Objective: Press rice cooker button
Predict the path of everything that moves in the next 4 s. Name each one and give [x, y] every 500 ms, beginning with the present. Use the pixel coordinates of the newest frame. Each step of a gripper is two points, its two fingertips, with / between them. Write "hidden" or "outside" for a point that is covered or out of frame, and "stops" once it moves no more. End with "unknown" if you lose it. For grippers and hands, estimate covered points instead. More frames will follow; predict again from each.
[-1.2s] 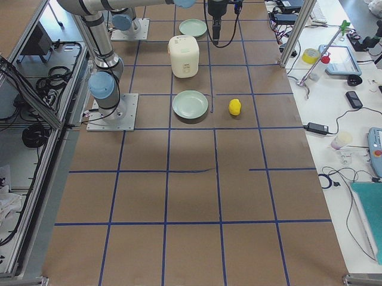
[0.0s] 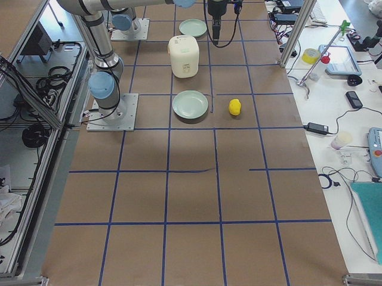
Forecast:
cream rice cooker: [184, 57] [184, 57] [184, 57] [184, 57] [184, 57] [184, 56] [184, 56] [184, 53] [183, 47]
black robot gripper: [215, 45]/[215, 44] [211, 40]/[211, 39] [203, 39]/[203, 37] [194, 43]/[194, 42] [190, 50]/[190, 49] [192, 49]/[192, 48] [193, 48]/[193, 46] [200, 47]/[200, 45] [211, 46]/[211, 44]

